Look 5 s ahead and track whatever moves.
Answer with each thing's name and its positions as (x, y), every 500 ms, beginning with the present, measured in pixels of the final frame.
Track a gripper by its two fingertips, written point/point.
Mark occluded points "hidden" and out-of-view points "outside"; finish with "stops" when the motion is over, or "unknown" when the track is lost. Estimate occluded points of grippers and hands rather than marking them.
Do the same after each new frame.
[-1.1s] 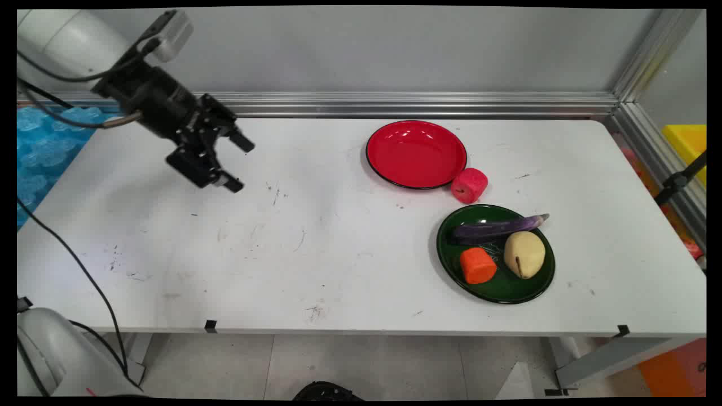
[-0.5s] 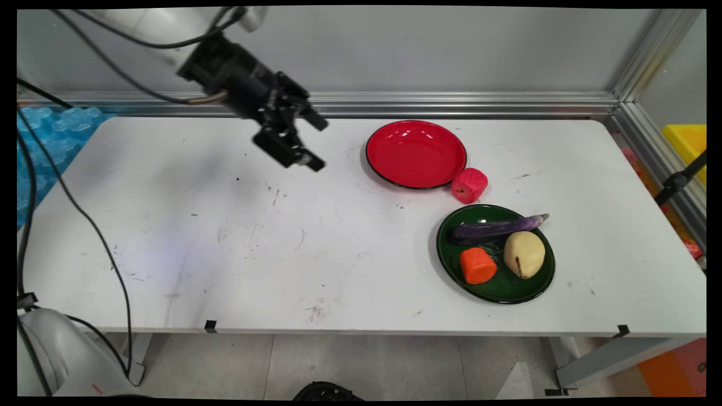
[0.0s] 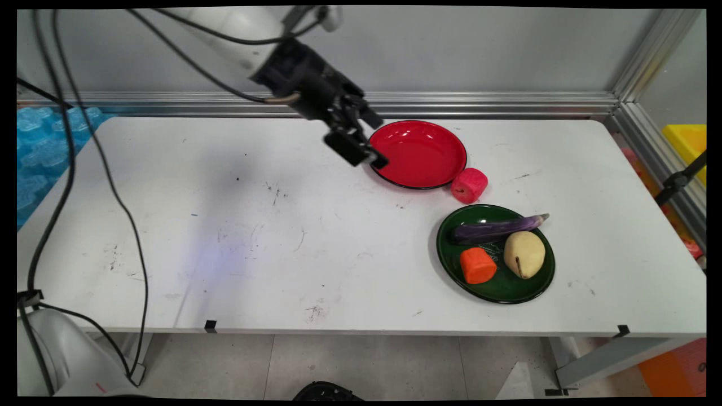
purple eggplant: (498, 229) (498, 229) (498, 229) (498, 229) (498, 229) (498, 229) (498, 228) (498, 226) (501, 215) (501, 194) (466, 171)
black robot gripper: (385, 164)/(379, 123) (437, 169)/(424, 131) (466, 186)/(452, 147) (474, 207)/(461, 167) (481, 226)/(469, 186) (481, 238)/(471, 202) (480, 241)/(473, 212) (480, 236)/(474, 214) (481, 224)/(476, 206) (478, 205)/(474, 186) (444, 184)/(440, 166)

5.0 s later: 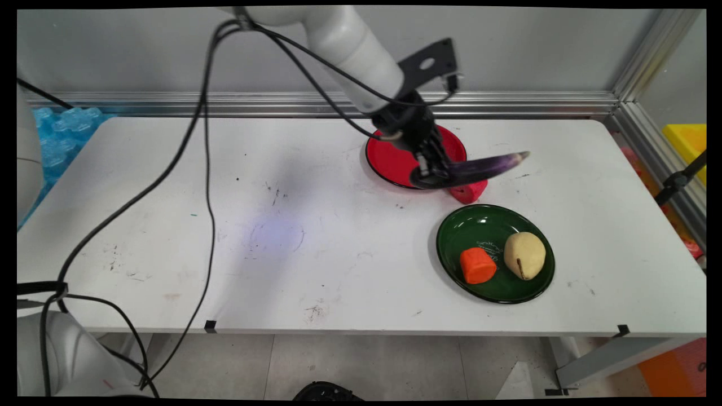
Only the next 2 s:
purple eggplant: (466, 171) (420, 165) (393, 173) (379, 189) (376, 208)
black robot gripper: (444, 184)/(440, 166) (398, 175)/(396, 158) (372, 182)/(371, 166) (359, 197)/(360, 181) (357, 214)/(358, 197)

